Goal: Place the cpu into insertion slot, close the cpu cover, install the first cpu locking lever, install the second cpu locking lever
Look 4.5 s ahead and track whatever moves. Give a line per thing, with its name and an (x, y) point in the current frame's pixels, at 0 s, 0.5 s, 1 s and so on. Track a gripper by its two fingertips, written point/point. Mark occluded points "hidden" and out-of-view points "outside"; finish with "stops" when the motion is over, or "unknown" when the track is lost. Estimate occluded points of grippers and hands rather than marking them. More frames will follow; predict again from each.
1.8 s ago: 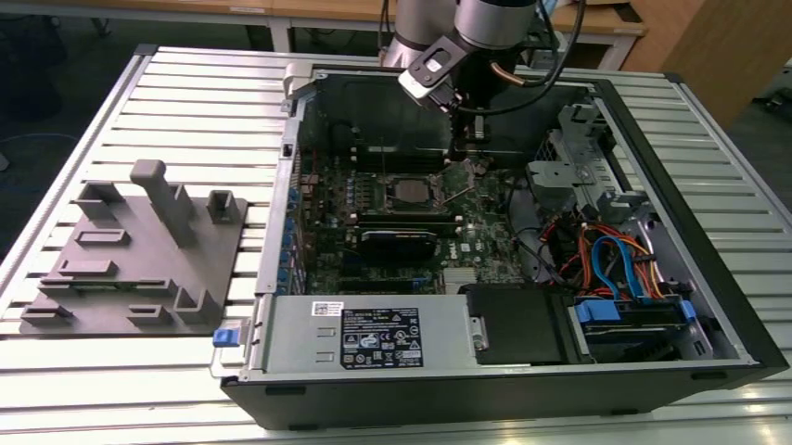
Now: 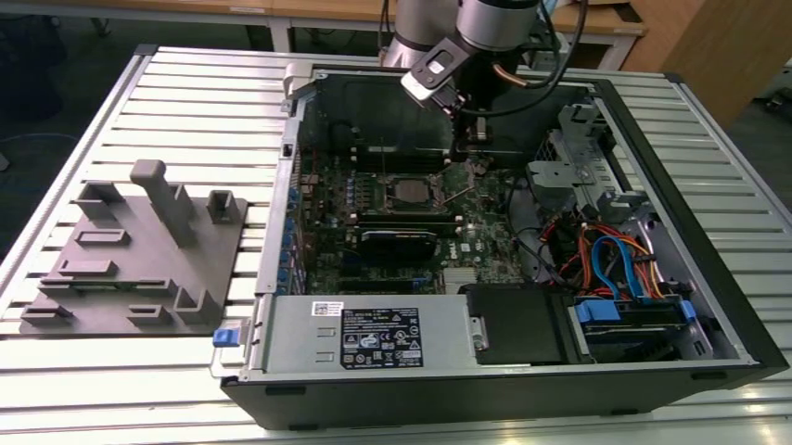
gripper: (455, 169)/(455, 169) (457, 169)/(457, 169) (459, 170)/(459, 170) (463, 171)/(463, 171) (466, 172)/(466, 172) (467, 172)/(467, 172) (467, 172)/(467, 172) (468, 173)/(468, 173) (472, 173)/(472, 173) (476, 174)/(476, 174)

